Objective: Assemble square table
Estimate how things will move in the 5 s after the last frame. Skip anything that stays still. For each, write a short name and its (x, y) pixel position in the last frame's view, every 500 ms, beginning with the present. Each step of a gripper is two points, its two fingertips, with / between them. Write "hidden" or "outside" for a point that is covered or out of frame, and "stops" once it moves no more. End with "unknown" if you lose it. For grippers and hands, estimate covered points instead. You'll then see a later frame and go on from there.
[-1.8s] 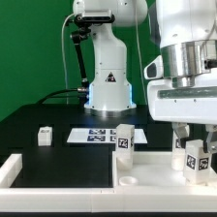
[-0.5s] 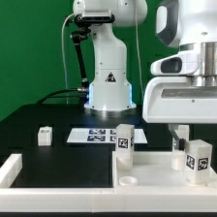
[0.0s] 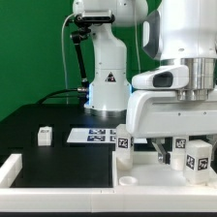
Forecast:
white table leg: (198, 163) (190, 163) (186, 163) (191, 162) (187, 160) (188, 160) (189, 160) (191, 161) (194, 162) (196, 164) (197, 164)
white square tabletop: (162, 171) (156, 170) (157, 170) (160, 171) (158, 169) (158, 168) (158, 168) (159, 169) (161, 170) (162, 171) (162, 171)
gripper: (168, 164)/(203, 161) (176, 164)/(196, 163) (179, 163)/(196, 165) (188, 163)/(201, 165) (188, 161)/(196, 166) (179, 160)/(209, 166) (173, 160)/(213, 161) (171, 160)/(207, 158) (183, 159)/(201, 160) (189, 160)/(200, 164) (190, 160)/(199, 165)

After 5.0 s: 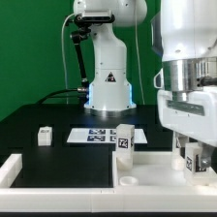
gripper: (190, 160)/(199, 165) (181, 156)/outside (176, 161)/(215, 160) (187, 160)/(205, 161) (187, 159)/(203, 162) (188, 158)/(198, 163) (193, 158)/(193, 164) (193, 158)/(189, 163) (188, 149)/(184, 159) (166, 128)/(162, 134) (164, 129)/(162, 134)

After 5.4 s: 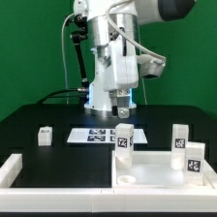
white table leg: (45, 136) (45, 136) (45, 136) (45, 136) (45, 136) (45, 136) (45, 136) (45, 136) (45, 136) (46, 136) (47, 130)
gripper: (115, 116)/(122, 118) (99, 117)/(118, 118) (53, 125)/(81, 126) (38, 128)/(69, 127) (30, 131)/(61, 129) (33, 133)/(62, 130) (27, 132)/(55, 129) (29, 135)/(57, 131) (28, 136)/(55, 132) (34, 136)/(56, 133) (39, 135)/(50, 134)

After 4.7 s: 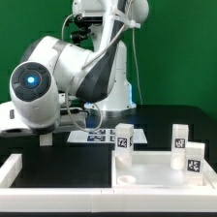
white table leg: (46, 136) (47, 127) (48, 117) (49, 110) (50, 101) (69, 97) (87, 102) (98, 108) (118, 111) (111, 118) (105, 128)
gripper: (39, 135)/(51, 134) (39, 135)/(50, 134) (43, 113)/(55, 111) (40, 112)/(53, 110) (45, 95)/(59, 94) (47, 98)/(61, 96) (83, 97)/(99, 97) (72, 99)/(88, 100) (120, 111)/(137, 112) (102, 114)/(119, 115) (101, 133)/(118, 133)

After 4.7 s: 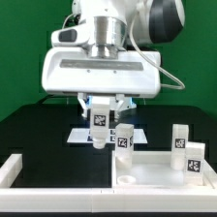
white table leg: (100, 121) (108, 132) (116, 143) (123, 153) (125, 156) (126, 159) (127, 161) stops
gripper: (91, 121)/(108, 122) (111, 139)/(128, 139) (112, 144)/(130, 144) (114, 152)/(131, 153) (117, 156)/(134, 156) (117, 159)/(134, 159) (107, 159)/(144, 161) (106, 159)/(145, 161) (107, 156)/(146, 155) (110, 158)/(149, 155) (121, 157)/(137, 157)

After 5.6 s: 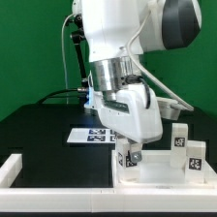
gripper: (127, 157)/(134, 161) (124, 157)/(136, 163) (111, 159)/(147, 160) (104, 158)/(141, 156) (112, 158)/(129, 158) (111, 157)/(120, 160) (111, 156)/(120, 162) (114, 155)/(148, 157) (106, 161)/(145, 154) (117, 158)/(134, 157) (123, 157)/(136, 161)

